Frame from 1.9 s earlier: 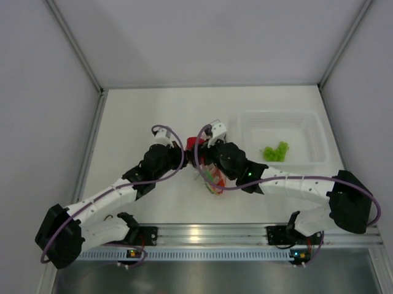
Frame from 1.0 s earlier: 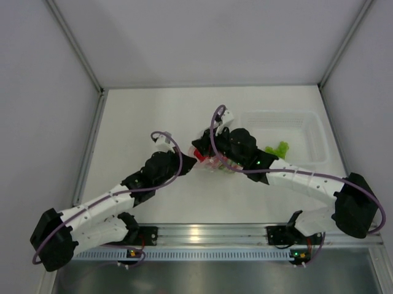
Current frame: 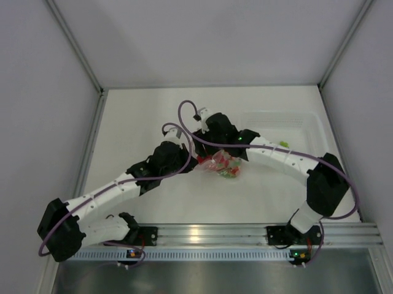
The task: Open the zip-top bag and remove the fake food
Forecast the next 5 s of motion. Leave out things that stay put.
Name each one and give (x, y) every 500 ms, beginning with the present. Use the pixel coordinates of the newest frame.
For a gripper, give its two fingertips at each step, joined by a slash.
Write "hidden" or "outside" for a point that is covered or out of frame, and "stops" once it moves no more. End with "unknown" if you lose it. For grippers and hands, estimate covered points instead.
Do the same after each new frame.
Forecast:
clear zip-top bag: (216, 161) (212, 164) (207, 167) (203, 169) (202, 167) (200, 166) (196, 165) (192, 164) (187, 164) stops
red fake dragon fruit: (208, 154) (204, 156) (200, 158) (197, 159) (198, 159) (198, 159) (196, 158) (191, 157) (186, 156) stops
fake watermelon slice: (227, 166) (220, 170) (213, 175) (205, 178) (197, 179) (192, 180) (191, 179) (188, 178) (183, 178) stops
orange fake carrot: (230, 168) (223, 174) (217, 179) (210, 184) (203, 183) (198, 181) (199, 180) (197, 179) (193, 179) stops
robot's left gripper: (197, 162)/(197, 162) (195, 165)/(195, 165) (187, 170)/(187, 170) (173, 144)/(173, 144) (187, 161)/(187, 161) (185, 153)/(185, 153) (180, 155)/(180, 155) (175, 159)/(175, 159) (171, 159)/(171, 159) stops
robot's right gripper: (196, 152)/(207, 144) (198, 166)/(206, 156) (199, 178)/(207, 166) (180, 159)/(193, 151) (198, 172)/(213, 167) (185, 160)/(199, 152) (182, 160)/(198, 150) (177, 164)/(195, 153) (172, 163)/(189, 153) stops

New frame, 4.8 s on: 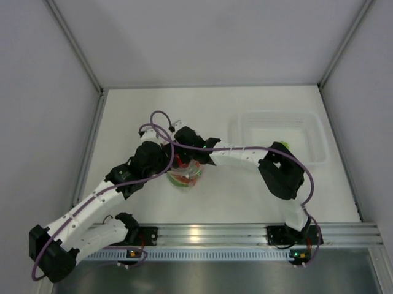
clear zip-top bag: (185, 165) (188, 166) (191, 170) (195, 172) (196, 168) (197, 168) (204, 173) (210, 174) (211, 169) stops
red fake dragon fruit: (184, 156) (188, 158) (192, 161) (196, 162) (196, 160) (197, 160) (201, 163) (206, 164) stops
fake watermelon slice: (182, 178) (185, 180) (188, 186) (197, 189) (199, 187) (197, 188) (203, 192) (208, 192) (215, 185) (216, 185) (219, 185)
orange fake carrot: (191, 179) (195, 181) (199, 186) (205, 189) (206, 186) (204, 188) (208, 193) (212, 194) (218, 188) stops
robot's left gripper: (170, 161)/(170, 161) (171, 159)/(171, 159) (170, 156)/(170, 156) (168, 156)/(168, 156) (175, 152)/(175, 152) (177, 147)/(177, 147) (179, 155)/(179, 155) (188, 156)/(188, 156) (184, 151)/(184, 151) (185, 151)/(185, 151) (190, 153)/(190, 153)
robot's right gripper: (172, 164)/(189, 154) (173, 162)/(187, 154) (183, 172)/(198, 162) (190, 170)/(206, 159) (191, 168)/(206, 157) (188, 165)/(204, 155) (200, 171)/(216, 161) (201, 173)/(215, 160) (204, 163)/(221, 152) (204, 164)/(220, 154) (205, 173)/(217, 158)

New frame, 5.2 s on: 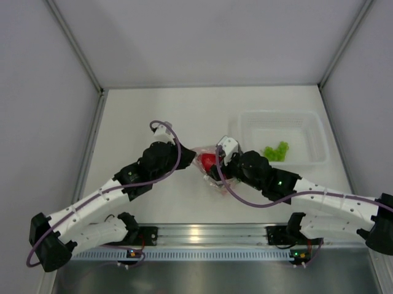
clear zip-top bag: (215, 168) (216, 163) (217, 158) (212, 158) (208, 157) (211, 159) (213, 161) (210, 165) (208, 169) (211, 171) (208, 176)
red fake dragon fruit: (211, 163) (213, 158) (215, 153) (208, 150) (203, 145) (208, 148) (213, 151) (210, 158) (207, 164) (211, 165) (209, 167)
fake watermelon slice: (223, 184) (226, 178) (229, 172) hidden hidden hidden hidden hidden (210, 187) (214, 187) (210, 194)
orange fake carrot: (223, 186) (227, 181) (230, 176) hidden hidden hidden hidden hidden (212, 186) (219, 187) (214, 192)
robot's left gripper: (192, 152)/(192, 152) (193, 153)/(193, 153) (190, 149)/(190, 149) (188, 152)/(188, 152) (182, 159)/(182, 159) (187, 163)/(187, 163) (195, 170)/(195, 170) (184, 161)/(184, 161) (183, 160)/(183, 160) (196, 168)/(196, 168) (193, 168)/(193, 168)
robot's right gripper: (208, 170)/(222, 155) (214, 156)/(232, 146) (210, 154)/(226, 145) (202, 167)/(216, 152) (197, 149)/(216, 141) (203, 139)/(223, 138) (207, 141)/(226, 145) (200, 160)/(219, 160) (191, 171)/(209, 165) (200, 166)/(217, 162) (196, 178)/(212, 172)

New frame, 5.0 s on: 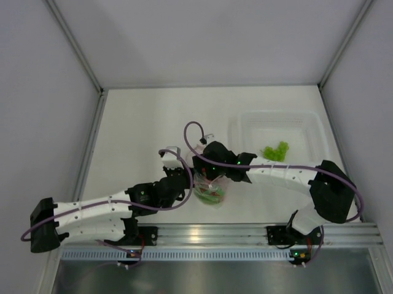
clear zip-top bag: (208, 176) (209, 179) (207, 175) (216, 181) stops
red fake dragon fruit: (209, 167) (209, 167) (205, 172) (211, 183) (212, 187) (215, 185) (217, 182) (215, 184) (211, 187) (214, 178) (212, 173)
fake watermelon slice: (209, 194) (208, 197) (211, 183) (220, 183) (222, 184) (224, 184) (224, 184) (222, 187) (219, 193) (222, 192) (221, 197)
orange fake carrot: (214, 193) (214, 195) (206, 182) (199, 183) (198, 187) (202, 187) (206, 186) (205, 187) (205, 191) (210, 189) (210, 192)
robot's left gripper: (193, 168)/(193, 168) (194, 172)/(194, 172) (167, 156)/(184, 152) (181, 152)/(193, 155) (200, 156)/(206, 164) (203, 159)/(208, 166) (208, 165)/(208, 165) (202, 152)/(202, 152) (203, 150)/(203, 150) (207, 163)/(207, 163) (197, 158)/(197, 158)
robot's right gripper: (195, 178)/(212, 172) (195, 178)/(211, 174) (196, 180)/(206, 164) (209, 193)/(209, 171) (209, 199)/(207, 177) (212, 198)/(212, 177) (213, 193)/(214, 173) (212, 196)/(214, 176) (212, 202)/(212, 181) (211, 184)/(218, 164) (209, 180)/(218, 161)

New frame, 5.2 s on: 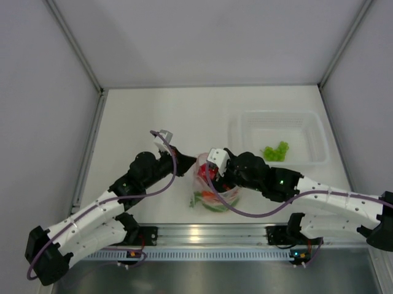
clear zip-top bag: (216, 184) (219, 183) (221, 182) (222, 181) (222, 181) (222, 180) (222, 178) (221, 177) (220, 172) (217, 167) (219, 167)
red fake dragon fruit: (211, 173) (213, 171) (215, 168) (215, 166) (215, 165) (215, 163) (213, 159) (210, 156) (210, 152) stops
fake watermelon slice: (220, 200) (224, 198) (227, 196) (228, 196) (229, 196) (229, 195) (230, 194) (230, 190) (226, 188) (222, 184) (225, 183)
orange fake carrot: (208, 195) (212, 193) (216, 191) (217, 191) (218, 192) (219, 191) (219, 190) (219, 187) (216, 184) (212, 180) (214, 180)
robot's left gripper: (195, 158)/(195, 158) (196, 160)/(196, 160) (196, 161)/(196, 161) (201, 161)/(201, 161) (201, 160)/(201, 160) (199, 160)/(199, 160) (200, 160)/(200, 160) (198, 158)/(198, 158) (198, 167)/(204, 166) (194, 166)/(199, 166) (188, 143)/(196, 142)
robot's right gripper: (209, 184)/(218, 164) (213, 175)/(225, 158) (212, 175)/(225, 158) (213, 173)/(226, 156) (212, 170)/(226, 154) (212, 169)/(227, 154) (211, 166)/(226, 151) (207, 163)/(221, 148) (206, 159)/(220, 144) stops

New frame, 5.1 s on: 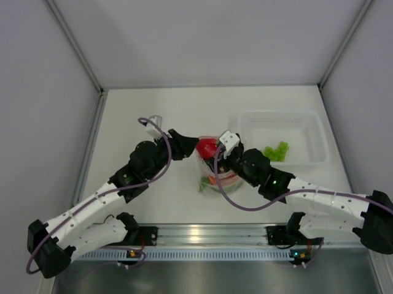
clear zip-top bag: (219, 167) (219, 167) (220, 169) (217, 172) (213, 176) (213, 176) (215, 175) (222, 186) (219, 184) (214, 178) (209, 171)
red fake dragon fruit: (210, 150) (209, 150) (210, 152) (206, 158) (202, 165) (201, 166) (202, 164) (204, 160) (200, 146) (199, 122) (200, 98)
fake watermelon slice: (225, 183) (226, 183) (228, 184) (225, 187) (221, 190) (222, 189) (226, 190) (236, 198) (231, 197) (226, 193) (222, 190)
orange fake carrot: (215, 179) (216, 179) (217, 180) (214, 184) (211, 188) (212, 188) (215, 188) (226, 195) (222, 193) (217, 189) (214, 186)
robot's left gripper: (190, 140)/(198, 139) (193, 142)/(196, 142) (194, 143)/(194, 143) (197, 147)/(197, 147) (196, 151)/(196, 151) (197, 154)/(197, 154) (192, 156)/(192, 156) (185, 159)/(185, 159) (189, 161)/(189, 161) (187, 159)/(187, 159) (173, 148)/(173, 148)
robot's right gripper: (206, 157)/(220, 142) (205, 158)/(220, 142) (207, 158)/(222, 143) (210, 160)/(224, 145) (195, 172)/(203, 152) (193, 177)/(196, 156) (200, 173)/(205, 153) (205, 168)/(216, 148) (202, 162)/(214, 144) (188, 136)/(205, 123) (228, 81)/(250, 77)

